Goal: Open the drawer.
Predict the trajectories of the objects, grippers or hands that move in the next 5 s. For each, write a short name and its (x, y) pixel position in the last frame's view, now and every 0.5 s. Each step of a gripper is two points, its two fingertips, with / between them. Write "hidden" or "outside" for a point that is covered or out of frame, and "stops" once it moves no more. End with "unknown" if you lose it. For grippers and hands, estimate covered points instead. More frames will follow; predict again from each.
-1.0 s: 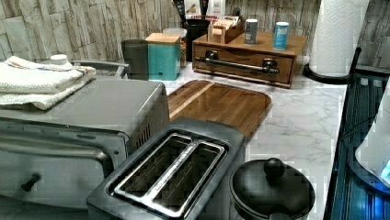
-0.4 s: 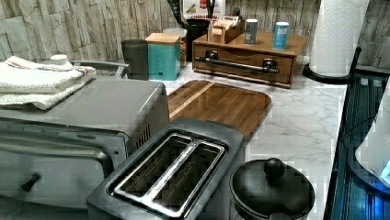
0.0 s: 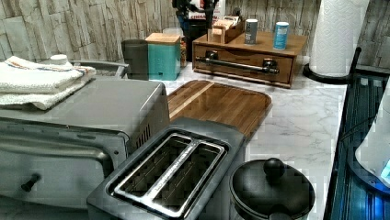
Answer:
black robot gripper: (186, 35)/(208, 29) (205, 43)/(221, 36) (218, 46)/(232, 38) (223, 48)/(235, 40) (222, 52)/(234, 43) (221, 59)/(232, 50) (221, 67)/(231, 57) (221, 75)/(231, 64) (221, 82)/(231, 69) (221, 84)/(229, 73) (216, 85)/(225, 74)

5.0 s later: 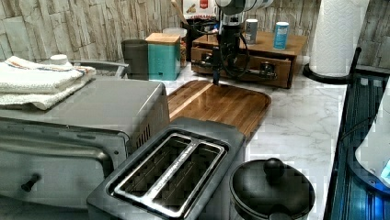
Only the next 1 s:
wooden drawer with metal handle: (246, 60) (239, 66) (233, 73)
black robot gripper: (216, 85)/(225, 74) (206, 94)/(217, 81) (199, 105)/(210, 91)

